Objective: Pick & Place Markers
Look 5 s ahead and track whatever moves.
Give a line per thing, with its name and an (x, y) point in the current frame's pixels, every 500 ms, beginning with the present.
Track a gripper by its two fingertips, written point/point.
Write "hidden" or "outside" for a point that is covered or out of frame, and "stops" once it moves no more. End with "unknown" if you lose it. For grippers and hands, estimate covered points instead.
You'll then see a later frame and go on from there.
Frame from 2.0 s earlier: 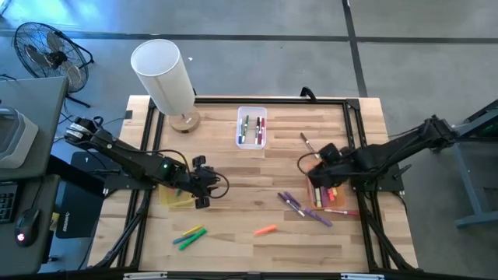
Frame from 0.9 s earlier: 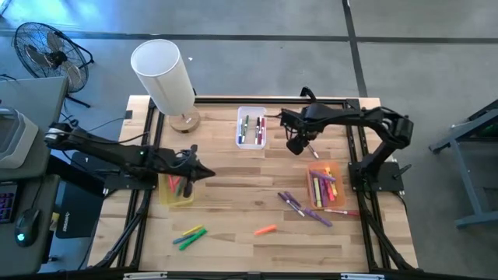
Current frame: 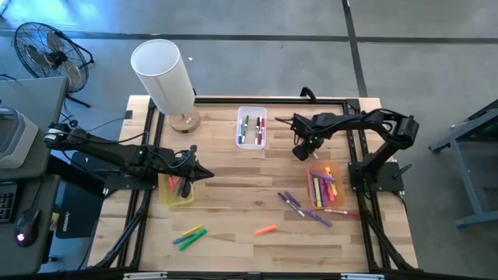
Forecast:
white marker with brown cap: (310, 145) hidden hidden hidden (248, 129) stops
robot's left gripper: (214, 175)/(214, 176) (217, 173)/(217, 177) (217, 171)/(218, 177) (217, 171)/(218, 177) (217, 171)/(218, 177) (218, 171)/(218, 177) (219, 173)/(219, 179) (209, 196)/(210, 203) (194, 224)/(196, 228) stops
robot's right gripper: (309, 150)/(311, 148) (309, 141)/(310, 140) (268, 118)/(268, 117) (252, 127)/(252, 126) (251, 127)/(254, 126) (253, 132)/(253, 132) (272, 161)/(272, 161) (276, 169)/(276, 169) stops

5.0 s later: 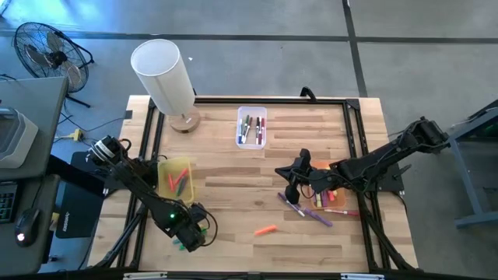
yellow highlighter: hidden hidden hidden hidden hidden hidden hidden (180, 187) (181, 203) hidden hidden
robot's left gripper: (193, 224)/(196, 230) (194, 227)/(197, 233) (196, 226)/(197, 228) (197, 225)/(198, 227) (198, 218)/(199, 219) (178, 186)/(179, 187) (174, 183)/(175, 184) (174, 180)/(178, 183) (182, 185)/(186, 189) (210, 194)/(210, 194) (231, 183)/(231, 183)

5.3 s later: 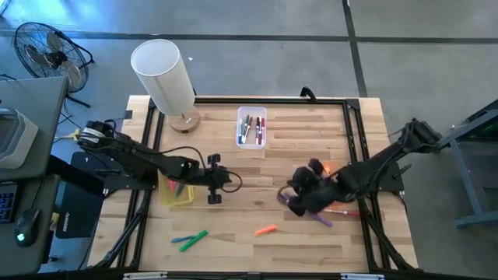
white marker with red cap: (342, 212) hidden (342, 212) (342, 212) (342, 214) (342, 218) (339, 216) (306, 175) (257, 129) hidden hidden
robot's left gripper: (231, 180)/(231, 180) (223, 169)/(223, 169) (227, 172)/(227, 172) (229, 174)/(229, 174) (229, 174)/(229, 174) (229, 175)/(229, 175) (229, 176)/(229, 176) (229, 177)/(229, 177) (227, 179)/(227, 179) (220, 182)/(220, 182) (220, 183)/(220, 183)
robot's right gripper: (287, 182)/(287, 182) (322, 216)/(322, 216) (350, 220)/(351, 218) (349, 217)/(350, 211) (350, 215)/(350, 211) (351, 225)/(351, 224) (353, 225)/(353, 224) (310, 189)/(310, 188) (253, 144)/(254, 143) (251, 133)/(252, 132) (251, 133)/(254, 131)

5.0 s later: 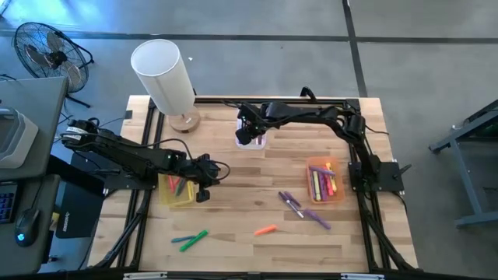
orange highlighter: (265, 229) (265, 229) (265, 229) hidden hidden hidden hidden hidden hidden (280, 227) hidden
robot's left gripper: (220, 183)/(220, 183) (225, 178)/(225, 179) (239, 179)/(239, 186) (257, 200)/(259, 208) (263, 217)/(264, 226) (269, 217)/(270, 225) (272, 219)/(273, 227) (268, 219)/(269, 227) (269, 223)/(269, 231) (263, 225)/(264, 233) (261, 226)/(261, 227)
robot's right gripper: (251, 133)/(254, 131) (267, 146)/(268, 144) (282, 169)/(282, 169) (286, 179)/(286, 179) (286, 180)/(286, 180) (287, 183)/(287, 183) (289, 187)/(289, 187) (290, 189)/(290, 189) (289, 190)/(289, 190) (284, 201)/(284, 201) (283, 212)/(283, 212)

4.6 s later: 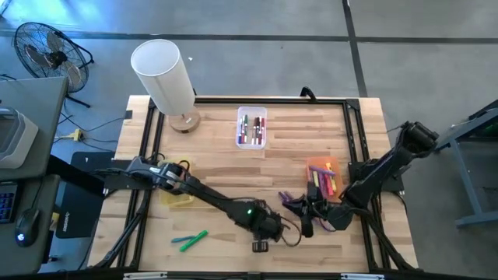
orange highlighter: (280, 227) hidden hidden hidden (179, 179) (178, 177) hidden (178, 177) hidden hidden hidden
robot's left gripper: (263, 226)/(263, 233) (261, 225)/(261, 226) (248, 214)/(249, 216) (213, 193)/(214, 195) (175, 181)/(176, 182) (174, 178)/(180, 182) (192, 178)/(194, 183) (223, 197)/(224, 198) (238, 207)/(238, 207) stops
robot's right gripper: (283, 205)/(283, 205) (284, 212)/(284, 212) (290, 216)/(290, 216) (291, 215)/(291, 215) (289, 211)/(289, 211) (284, 208)/(284, 208) (284, 207)/(284, 207) (282, 208)/(282, 208) (279, 200)/(279, 200) (313, 221)/(313, 221) (322, 226)/(325, 222)

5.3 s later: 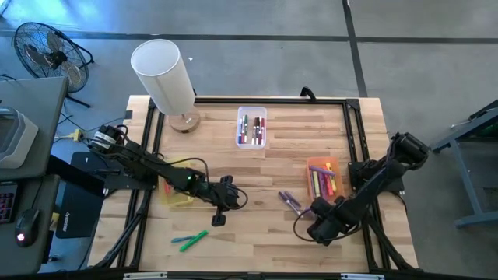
purple marker: (317, 219) (317, 219) (314, 228) hidden hidden hidden (320, 183) stops
robot's left gripper: (240, 209)/(240, 209) (240, 209)/(240, 209) (239, 210)/(239, 210) (239, 210)/(239, 210) (238, 213)/(238, 213) (241, 205)/(240, 211) (233, 201)/(233, 209) (191, 216)/(193, 225) (177, 238)/(178, 246) (176, 234)/(177, 242) (176, 237)/(177, 238)
robot's right gripper: (322, 223)/(326, 219) (322, 223)/(325, 221) (316, 238)/(318, 234) (325, 198)/(328, 196) (330, 186)/(333, 185) (326, 182)/(331, 179) (307, 182)/(310, 179) (269, 201)/(270, 198) (263, 202)/(264, 199) stops

